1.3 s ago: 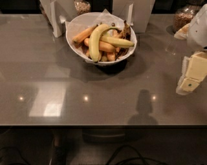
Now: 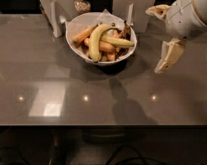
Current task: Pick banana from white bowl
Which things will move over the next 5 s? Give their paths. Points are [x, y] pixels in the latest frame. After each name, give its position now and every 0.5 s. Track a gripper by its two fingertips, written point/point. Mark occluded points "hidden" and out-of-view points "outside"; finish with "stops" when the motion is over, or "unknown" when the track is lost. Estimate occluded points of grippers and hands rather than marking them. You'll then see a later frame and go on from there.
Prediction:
robot gripper: [146, 12]/[156, 72] [134, 4]/[150, 63] [122, 1]/[141, 56] [110, 0]/[130, 49] [100, 8]/[119, 41] [94, 16]/[110, 37] [92, 19]/[109, 39] [89, 20]/[106, 40] [88, 24]/[103, 40] [90, 29]/[100, 40] [90, 31]/[99, 41]

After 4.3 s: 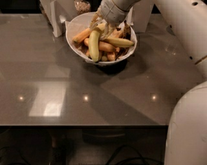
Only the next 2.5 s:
curved yellow banana: [97, 38] [95, 39] [96, 38] [101, 35] [109, 29] [115, 24]
robot gripper: [90, 29]/[101, 39] [90, 30]/[100, 41] [93, 29]/[102, 39] [99, 25]/[109, 35] [109, 17]/[118, 28] [116, 11]/[125, 24]

